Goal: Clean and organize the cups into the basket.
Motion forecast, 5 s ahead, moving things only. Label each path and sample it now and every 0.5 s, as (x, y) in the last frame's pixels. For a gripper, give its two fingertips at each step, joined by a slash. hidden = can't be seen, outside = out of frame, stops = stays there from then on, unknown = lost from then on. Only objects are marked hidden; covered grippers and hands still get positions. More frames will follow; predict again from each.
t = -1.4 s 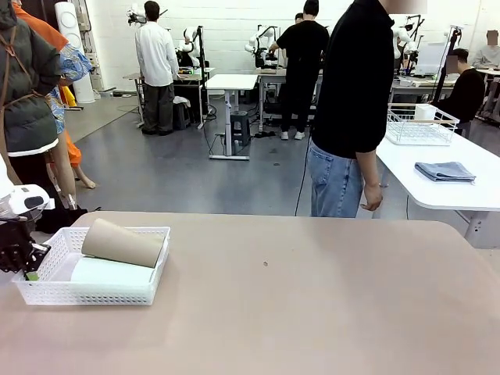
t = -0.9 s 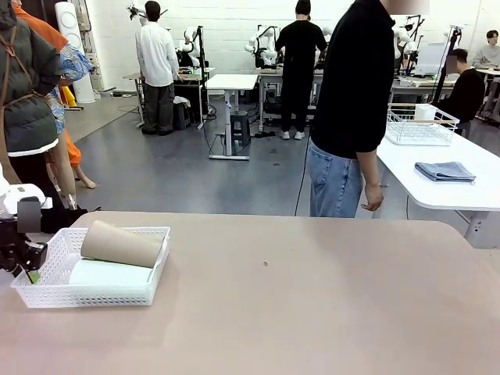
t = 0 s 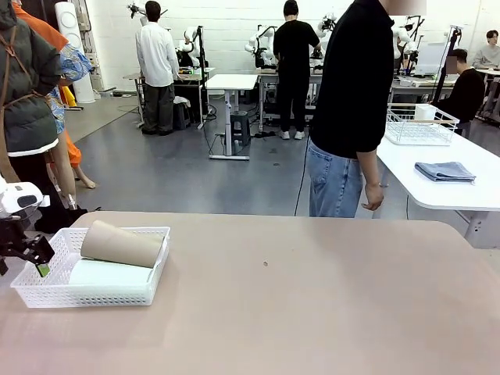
robot's left gripper: (41, 275)/(1, 275) (39, 274)/outside (9, 232)/outside outside outside outside outside outside outside outside outside

